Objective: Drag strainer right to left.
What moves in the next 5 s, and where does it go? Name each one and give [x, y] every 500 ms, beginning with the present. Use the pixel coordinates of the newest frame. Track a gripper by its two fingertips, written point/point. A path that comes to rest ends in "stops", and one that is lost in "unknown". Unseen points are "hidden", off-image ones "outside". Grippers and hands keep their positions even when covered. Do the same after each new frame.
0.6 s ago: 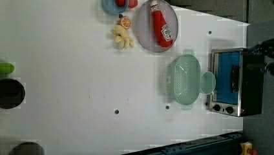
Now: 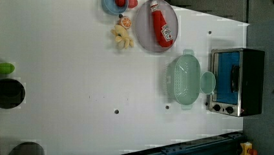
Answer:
green oval strainer: [184, 80] [184, 80] [183, 80] [182, 80] [176, 81] [174, 83] [168, 84] [157, 87] [149, 90] [140, 91] [129, 89]
robot gripper: outside outside outside [172, 68]/[172, 87] [163, 73]/[165, 91] [163, 74]/[166, 93] [158, 75]/[162, 95] [147, 78]/[150, 98] [139, 79]/[142, 100] [130, 79]/[132, 100] [117, 77]/[119, 99]

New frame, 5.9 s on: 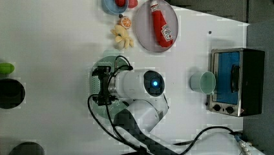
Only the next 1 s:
robot gripper: [92, 74]/[94, 98] [94, 80]/[98, 103] [146, 70]/[156, 94]

